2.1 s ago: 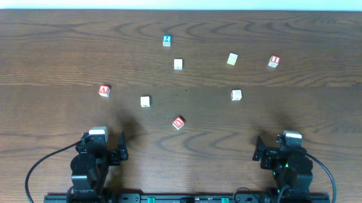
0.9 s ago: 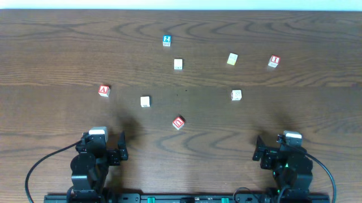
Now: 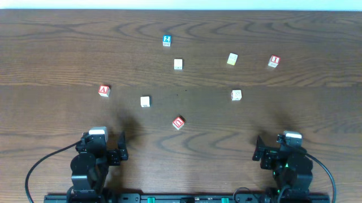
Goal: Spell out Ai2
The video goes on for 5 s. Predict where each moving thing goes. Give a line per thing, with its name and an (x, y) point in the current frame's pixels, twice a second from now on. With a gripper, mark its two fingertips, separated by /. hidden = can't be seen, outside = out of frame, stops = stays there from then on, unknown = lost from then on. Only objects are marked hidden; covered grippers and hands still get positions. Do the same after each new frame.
robot's right gripper: (259, 137)/(288, 141) (259, 137)/(288, 141) (259, 137)/(289, 141) (261, 126)/(291, 129) (276, 95)/(308, 99) (275, 38)/(305, 43) outside (267, 12)/(291, 21) (260, 38)/(284, 48) (259, 53)/(281, 63) (264, 57)/(282, 66)

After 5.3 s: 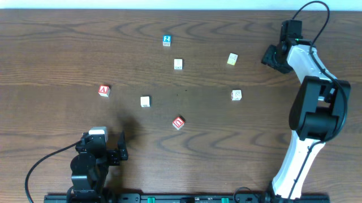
robot's right gripper: (267, 60)/(278, 66) (269, 60)/(278, 64) (269, 61)/(277, 64) (269, 57)/(274, 59) (224, 33)/(231, 33) (179, 73)/(185, 73) (184, 87)/(190, 87) (182, 92)/(188, 92) (183, 91)/(189, 91) (183, 91)/(189, 91) (182, 94)/(193, 94)

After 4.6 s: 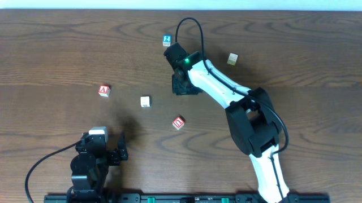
robot's left gripper: (94, 132)/(122, 132) (94, 132)/(122, 132) (94, 132)/(122, 132) (94, 132)/(122, 132) (94, 132)/(122, 132) (94, 132)/(122, 132) (94, 132)/(122, 132) (94, 132)/(122, 132) (94, 132)/(122, 132) (94, 130)/(122, 130) (90, 111)/(120, 112)
robot's right gripper: (183, 92)/(190, 92) (182, 93)/(193, 93) (183, 91)/(193, 91) (183, 89)/(192, 89) (179, 76)/(204, 77) (209, 32)/(242, 34) (243, 75)/(280, 78) (238, 91)/(272, 86) (236, 106)/(268, 96) stops

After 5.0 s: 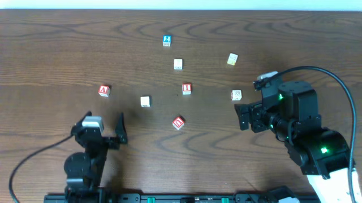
robot's left gripper: (90, 111)/(120, 112) (104, 50)/(130, 54) (137, 1)/(160, 11) (164, 28)/(183, 36) (157, 28)/(178, 34) (156, 32)/(176, 36) (156, 35)/(178, 39) (157, 35)/(174, 38) (157, 37)/(173, 40) (161, 38)/(172, 40) (162, 38)/(171, 39)

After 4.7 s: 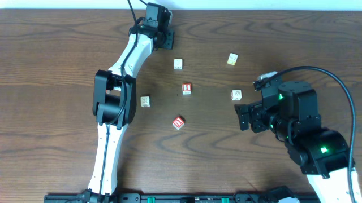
blue number 2 block: hidden hidden hidden hidden (192, 59) (205, 76) (196, 72) hidden hidden hidden hidden
robot's left gripper: (162, 38)/(172, 40) (163, 38)/(170, 39) (163, 37)/(170, 38) (164, 29)/(170, 30) (190, 54)/(196, 56) (204, 71)/(209, 73) (194, 67)/(200, 69) (189, 71)/(196, 73) (193, 77)/(199, 78) (194, 80)/(200, 80) (196, 83)/(202, 83)

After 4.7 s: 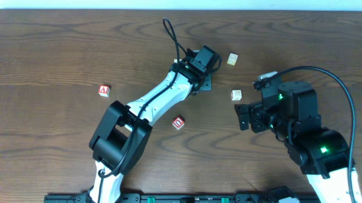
robot's left gripper: (196, 81)/(202, 81) (195, 84)/(202, 84) (194, 85)/(200, 85) (193, 85)/(202, 85) (193, 82)/(199, 82) (207, 85)/(207, 85) (193, 77)/(193, 77) (114, 68)/(114, 68) (103, 97)/(104, 97) (88, 94)/(113, 97) (94, 87)/(118, 92)

